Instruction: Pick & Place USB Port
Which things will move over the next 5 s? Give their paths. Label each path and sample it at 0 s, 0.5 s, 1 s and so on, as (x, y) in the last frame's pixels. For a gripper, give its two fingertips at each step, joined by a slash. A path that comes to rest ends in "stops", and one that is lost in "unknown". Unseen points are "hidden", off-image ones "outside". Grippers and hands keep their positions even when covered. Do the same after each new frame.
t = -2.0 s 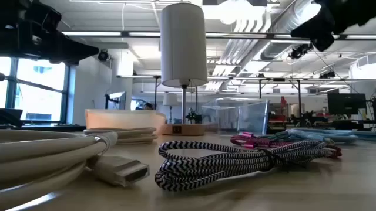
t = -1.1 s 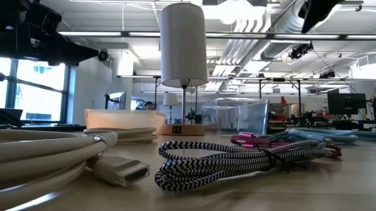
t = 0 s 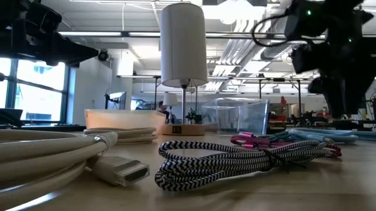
light blue coiled cable: (322, 136) (322, 136) (320, 136) (312, 135) (305, 132) (290, 91) (257, 44) hidden hidden hidden hidden
teal braided cable: (276, 138) (276, 138) (275, 138) (270, 137) (268, 137) stops
robot's left gripper: (96, 54)/(94, 53) (96, 54)/(94, 53) (96, 54)/(94, 53) (95, 54)/(93, 53) (95, 54)/(93, 53) (96, 45)/(94, 43) outside outside outside outside outside
robot's right gripper: (349, 116)/(337, 120) (335, 122)/(326, 124) (320, 141)/(314, 139) (307, 145)/(306, 143) (305, 144)/(305, 144) (285, 85)/(285, 86) (251, 30)/(250, 31) outside outside outside outside

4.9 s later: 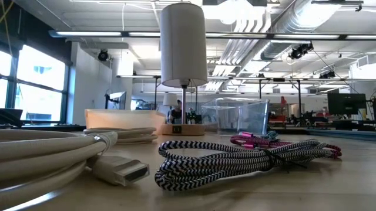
light blue coiled cable: hidden hidden hidden hidden hidden hidden hidden (116, 54) (119, 86) (118, 100) (118, 109)
robot's left gripper: outside outside outside outside outside outside (115, 12)/(114, 12) (105, 45)/(104, 46) (121, 70)/(120, 71) (125, 79)/(122, 81) (128, 86)/(123, 91)

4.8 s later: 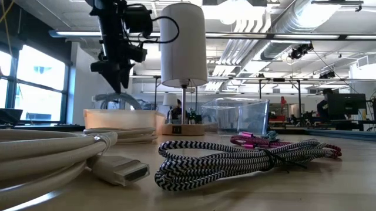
beige coiled cable: (120, 136) (120, 136) (120, 136) (120, 136) (121, 136) (121, 136) (121, 136) (119, 116) (116, 61) (118, 66) (120, 71)
robot's left gripper: (125, 87)/(119, 92) (128, 79)/(123, 83) (108, 44)/(98, 36) (69, 56)/(51, 43) (102, 66)/(82, 64) (111, 105)/(92, 108) (102, 137)/(82, 140) (78, 133)/(75, 133) (96, 51)/(93, 50) (105, 60)/(103, 59) (108, 70)/(106, 70)

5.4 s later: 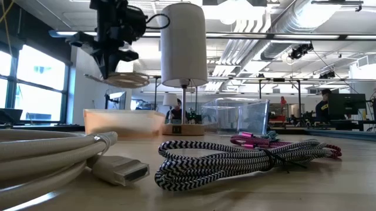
beige coiled cable: (120, 80) (124, 98) hidden hidden hidden hidden hidden hidden hidden hidden hidden
robot's left gripper: (109, 79)/(107, 78) (115, 98)/(114, 97) (120, 102)/(113, 101) (91, 82)/(83, 72) (62, 20)/(47, 2) outside outside outside outside outside outside
robot's right gripper: outside outside outside outside outside outside/(251, 1) (291, 73)/(280, 74) (284, 109)/(272, 108) (273, 112)/(263, 112) (269, 112)/(258, 113) (275, 132)/(263, 133)

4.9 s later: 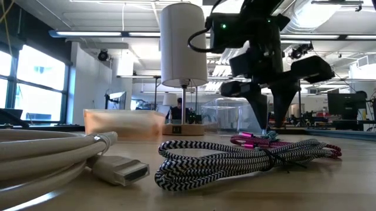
teal braided cable: (267, 137) (267, 135) (266, 125) (254, 86) (241, 57) (239, 73) (231, 131) stops
robot's left gripper: outside outside outside outside outside (106, 0)/(101, 7) (103, 2)/(98, 8) (93, 10)/(83, 12) (83, 9)/(70, 7) (73, 5)/(56, 1) (66, 3)/outside
robot's right gripper: (277, 128)/(264, 129) (274, 148)/(266, 148) (266, 123)/(265, 123) (251, 58)/(251, 58) (234, 55)/(234, 55) (233, 56)/(235, 57) (224, 47)/(230, 51) outside/(219, 9) outside/(245, 12) (262, 27)/(262, 41) (263, 93)/(269, 100)

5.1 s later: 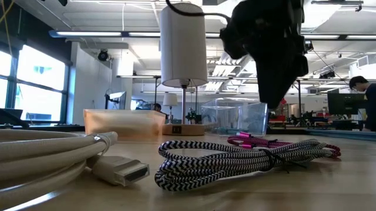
pink braided cable: (283, 146) (283, 146) (283, 146) (283, 146) (281, 144) (274, 69) (240, 47) (228, 80) (227, 131) stops
robot's left gripper: (66, 3)/outside (66, 3)/outside (69, 3)/outside (70, 4)/outside outside (105, 2)/(98, 3) (105, 5)/(99, 8) (95, 13)/(88, 17) (95, 13)/(88, 17) (74, 16)/(61, 14) outside
robot's right gripper: (265, 103)/(271, 108) (260, 112)/(266, 116) (262, 128)/(268, 130) (273, 161)/(276, 158) (278, 149)/(278, 149) (270, 72)/(270, 72) (236, 47)/(236, 48) (232, 81)/(233, 82) (226, 82)/(231, 85) (225, 57)/(228, 61) (220, 32)/(221, 38)

